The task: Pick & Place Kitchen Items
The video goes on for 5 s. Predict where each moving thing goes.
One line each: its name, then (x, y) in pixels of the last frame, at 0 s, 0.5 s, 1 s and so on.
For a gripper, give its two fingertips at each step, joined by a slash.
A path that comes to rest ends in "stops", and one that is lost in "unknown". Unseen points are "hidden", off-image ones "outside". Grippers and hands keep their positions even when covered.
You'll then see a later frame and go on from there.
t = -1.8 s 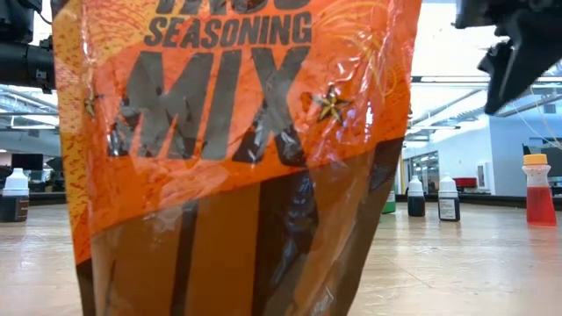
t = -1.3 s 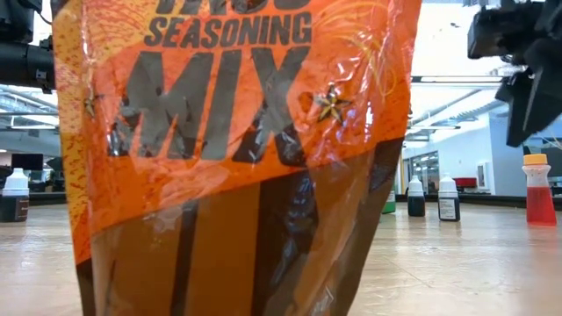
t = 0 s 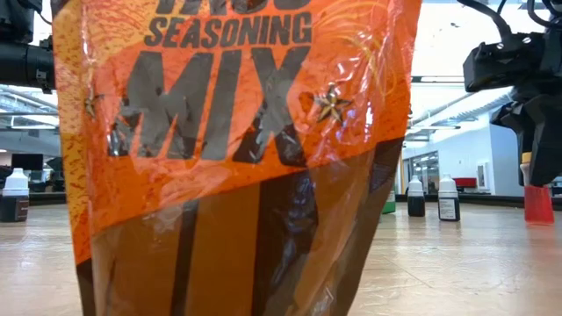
red liquid bottle with orange cap: (537, 190) (494, 166) hidden hidden hidden hidden hidden hidden hidden hidden hidden
right gripper: (537, 186)/(523, 184) (494, 164)/(486, 162) (450, 154)/(445, 152) (404, 152)/(400, 150) (359, 150)/(355, 148) (339, 164)/(336, 162) (340, 179)/(332, 176) (344, 172)/(334, 169) (350, 155)/(339, 153) (363, 148)/(354, 146) (389, 158)/(382, 154)

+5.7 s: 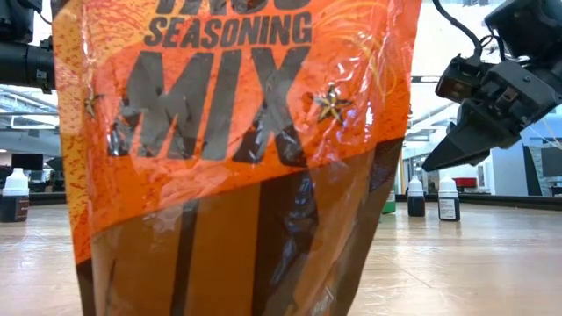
small dark bottle with white cap: (416, 197) (415, 197) (411, 197) (411, 193) (410, 180) (408, 165) hidden hidden hidden hidden hidden
right gripper: (424, 170)/(422, 166) (419, 183)/(415, 179) (410, 195)/(407, 190) (410, 193)/(407, 188) (409, 182)/(406, 177) (393, 161)/(391, 158) (362, 146)/(359, 143) (345, 159)/(342, 156) (338, 174)/(335, 172) (339, 179)/(332, 176) (358, 165)/(354, 162)

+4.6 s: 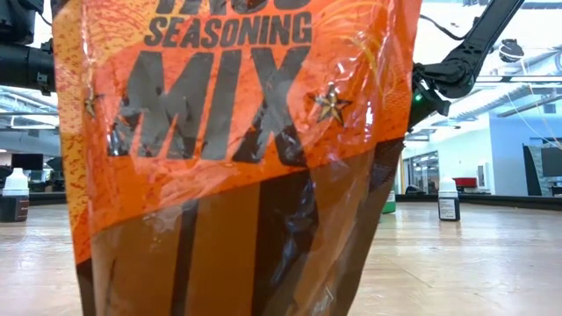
labelled dark bottle with white cap: (449, 199) (449, 199) (449, 199) (449, 199) (449, 199) (449, 199) (449, 199) (447, 199) (445, 198) (440, 197) (433, 184)
right gripper: (339, 180)/(332, 176) (363, 161)/(359, 159) (386, 142)/(387, 141) (410, 123)/(414, 123) (430, 137)/(442, 140) (430, 156)/(443, 158) (429, 172)/(440, 171) (427, 183)/(435, 181) (424, 193)/(430, 190) (420, 196)/(425, 193) (416, 185)/(421, 182)

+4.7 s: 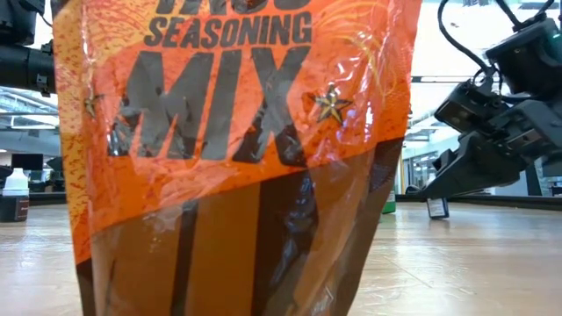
labelled dark bottle with white cap: (436, 197) (430, 176) (402, 149) hidden hidden hidden hidden hidden hidden hidden hidden
right gripper: (417, 196)/(422, 192) (415, 177)/(420, 175) (391, 149)/(393, 147) (366, 154)/(366, 151) (341, 158)/(339, 155) (339, 172)/(337, 169) (338, 183)/(334, 179) (340, 155)/(334, 152) (355, 119)/(351, 120) (380, 91)/(381, 97) (412, 81)/(417, 85)

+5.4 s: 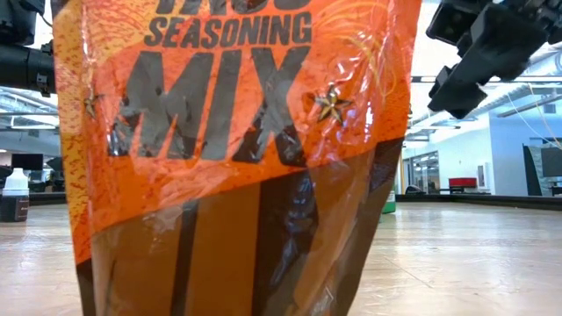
right gripper: (429, 106)/(431, 96) (407, 129)/(412, 123) (391, 140)/(396, 136) (380, 143)/(383, 140) (371, 138)/(372, 135) (364, 120)/(366, 118) (358, 102)/(360, 101) (346, 96)/(347, 95) (329, 97)/(329, 96) (312, 98)/(312, 97) (309, 114)/(308, 112)

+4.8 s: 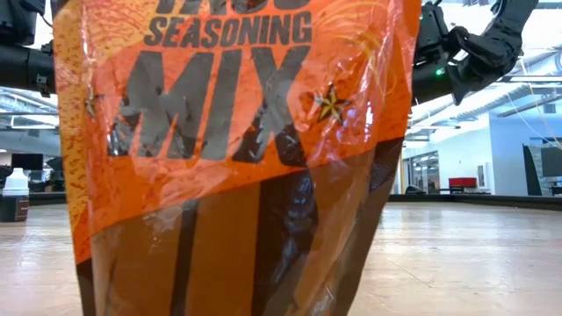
right gripper: (309, 111)/(309, 109) (309, 119)/(307, 117) (310, 121)/(305, 118) (337, 106)/(335, 105) (365, 92)/(366, 92) (398, 74)/(406, 80) (453, 44)/(481, 77) (457, 60)/(489, 95) (460, 75)/(493, 112) (464, 88)/(495, 130) (468, 102)/(497, 147)

